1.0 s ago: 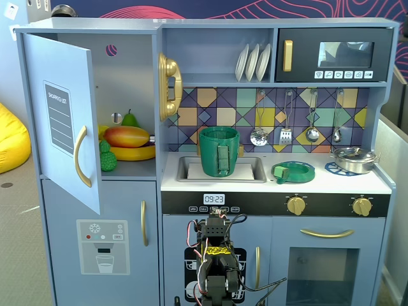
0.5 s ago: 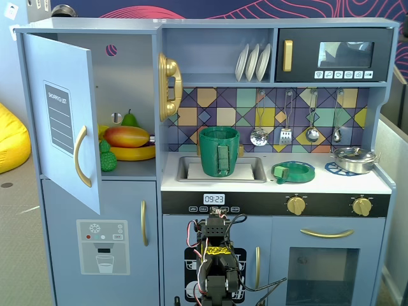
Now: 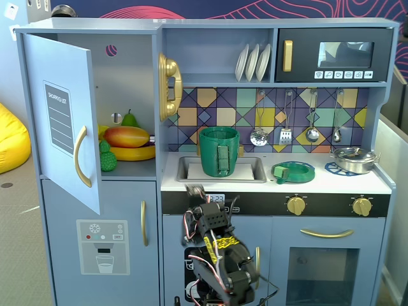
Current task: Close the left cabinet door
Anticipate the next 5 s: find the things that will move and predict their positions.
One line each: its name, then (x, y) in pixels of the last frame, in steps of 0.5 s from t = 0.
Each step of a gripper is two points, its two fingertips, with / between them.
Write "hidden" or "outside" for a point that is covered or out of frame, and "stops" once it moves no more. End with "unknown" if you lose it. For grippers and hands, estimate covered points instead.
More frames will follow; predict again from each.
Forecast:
blue cabinet door with shopping list: (65, 119) (65, 119) (65, 119) (65, 119) (69, 118) (76, 116) (83, 111) (90, 105) stops
gripper: (198, 251)/(198, 251) (139, 187)/(139, 187) (106, 162)/(106, 162) (76, 159)/(76, 160) (54, 163)/(54, 163) (82, 150)/(82, 150) (121, 140)/(121, 140) (137, 138)/(137, 138) (152, 146)/(152, 146) (212, 198)/(212, 198) (225, 252)/(225, 252)

